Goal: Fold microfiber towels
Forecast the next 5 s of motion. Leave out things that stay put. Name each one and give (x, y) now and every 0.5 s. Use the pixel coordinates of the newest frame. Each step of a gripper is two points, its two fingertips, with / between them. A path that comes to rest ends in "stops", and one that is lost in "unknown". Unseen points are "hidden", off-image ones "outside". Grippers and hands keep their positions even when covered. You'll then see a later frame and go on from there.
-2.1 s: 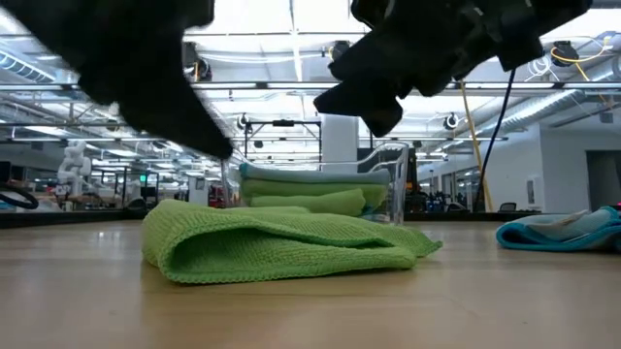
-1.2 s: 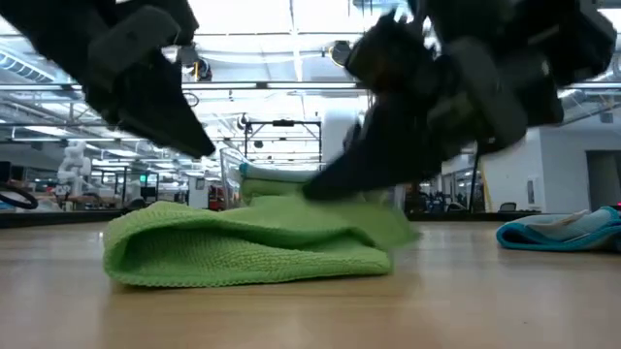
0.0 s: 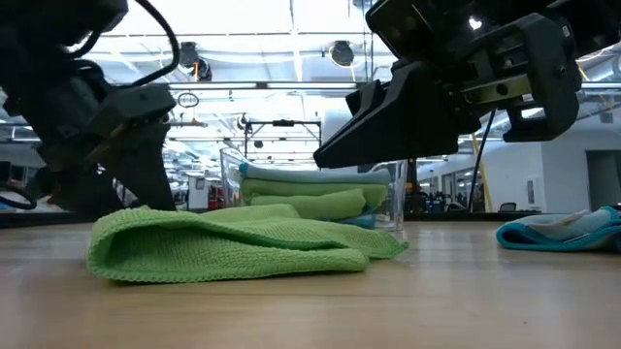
green microfiber towel: (233, 243) (243, 242) (184, 247) (184, 233) (189, 223) (231, 138) (244, 135) (251, 136) (241, 151) (273, 177) (243, 192)
robot's left gripper: (134, 240)/(171, 223) (149, 247)/(153, 244) (160, 197)/(159, 197) (174, 172)/(173, 172) (181, 148)/(181, 148) (204, 57)/(204, 56) (206, 39)/(205, 39) (209, 37)/(209, 37) (183, 89)/(182, 88) (195, 153)/(193, 151) (132, 160)/(129, 157)
robot's right gripper: (318, 167)/(315, 167) (323, 167)/(320, 167) (251, 77)/(258, 96) (248, 119)/(253, 142) (259, 161)/(257, 168) (272, 78)/(272, 78) (300, 53)/(300, 53) (263, 45)/(263, 45) (311, 97)/(311, 97) (366, 143)/(365, 143) (305, 154)/(305, 154)

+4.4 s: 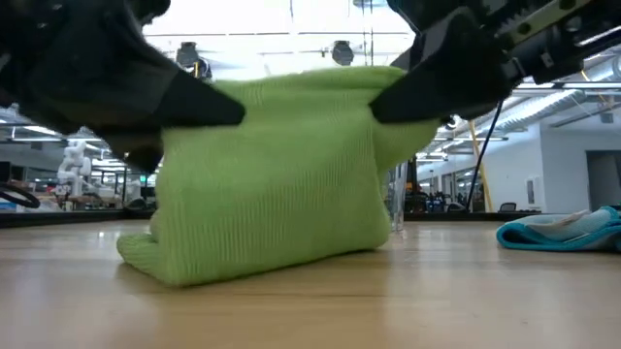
green microfiber towel: (277, 174) (247, 190) (228, 206) (221, 218) (219, 221) (225, 220) (229, 224) (230, 226) (233, 226) (237, 228) (251, 222)
robot's left gripper: (204, 145)/(203, 143) (134, 159)/(132, 156) (147, 209)/(142, 205) (127, 180)/(107, 162) (151, 76)/(145, 44) (187, 209)/(192, 203) (202, 198)/(207, 195) (217, 108)/(207, 91) (208, 133)/(183, 154) (198, 236)/(188, 251) (199, 244)/(186, 258)
robot's right gripper: (372, 133)/(371, 133) (310, 153)/(310, 153) (290, 165)/(289, 166) (284, 168)/(283, 166) (299, 136)/(287, 139) (293, 103)/(285, 110) (268, 189)/(268, 189) (273, 158)/(272, 159) (329, 164)/(318, 165) (282, 270)/(272, 222) (276, 267)/(259, 213)

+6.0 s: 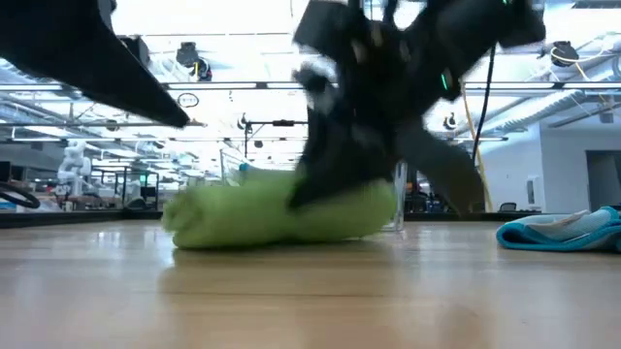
green microfiber towel: (279, 210) (293, 87) (305, 124) (302, 144) (302, 145) (303, 150) (306, 155) (307, 156) (307, 157) (307, 159) (308, 172)
robot's left gripper: (187, 127)/(174, 118) (166, 99)/(156, 89) (169, 92)/(161, 80) (170, 91)/(161, 80) (171, 88)/(163, 74) (172, 86)/(163, 73) (172, 86)/(163, 73) (172, 86)/(163, 73) (186, 76)/(179, 61) (200, 68)/(193, 47) (210, 73)/(204, 57)
robot's right gripper: (283, 213)/(282, 212) (291, 73)/(291, 72) (301, 113)/(301, 112) (297, 131)/(298, 129) (304, 120)/(304, 119) (301, 145)/(301, 144) (301, 156)/(300, 149) (301, 152)/(303, 144) (288, 92)/(293, 101) (267, 143)/(267, 143) (266, 183)/(266, 183)

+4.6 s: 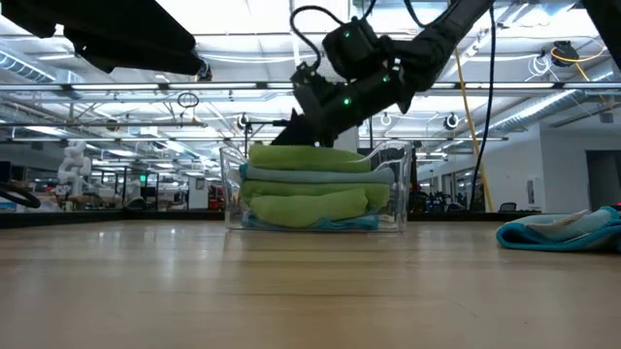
green microfiber towel: (307, 159) (308, 172) (308, 171) (310, 166) stops
light blue towel with teal trim: (572, 231) (572, 231) (572, 231) (572, 231) (572, 231) (572, 231) (572, 231) (572, 231) (572, 231) (572, 231) (568, 192)
robot's left gripper: (201, 68)/(192, 48) (210, 73)/(204, 58) (210, 74)/(203, 59) (208, 75)/(202, 58) (209, 75)/(202, 59) (210, 74)/(203, 57) (211, 74)/(205, 57) (234, 26)/outside (265, 18)/outside (282, 32)/(287, 4) outside
robot's right gripper: (267, 152)/(267, 152) (266, 184)/(266, 184) (271, 189)/(271, 189) (278, 150)/(278, 150) (324, 174)/(324, 174) (323, 158)/(323, 158) (368, 97)/(368, 97) (526, 108)/(521, 112) outside outside outside

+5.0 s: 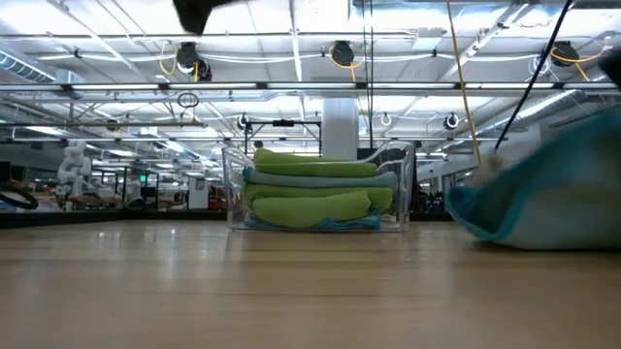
light blue towel with teal trim: (568, 192) (501, 117) (491, 122) (518, 138) (528, 150) (538, 162) (515, 170) (446, 170) (440, 203) (446, 218) (448, 215)
robot's left gripper: outside outside outside outside (413, 37)/(438, 11) (453, 121)/(484, 111) (437, 30)/(437, 30) outside outside (331, 68)/(335, 55) (286, 203)/(268, 231)
robot's right gripper: outside outside outside outside outside outside outside outside (600, 114)/(554, 122) outside outside

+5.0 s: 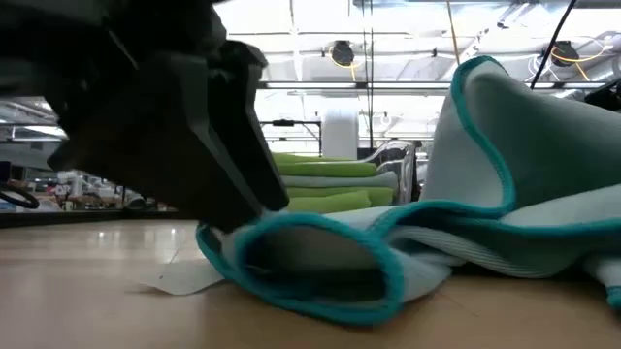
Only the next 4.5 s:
light blue towel with teal trim: (448, 215) (448, 215) (427, 215) (412, 134) (412, 128) (410, 126) (407, 125) stops
robot's left gripper: (286, 203)/(268, 231) (270, 214)/(241, 246) (255, 225)/(253, 227) (292, 10)/(292, 9) outside outside outside outside stops
robot's right gripper: outside outside outside outside outside outside outside/(619, 169) outside outside outside

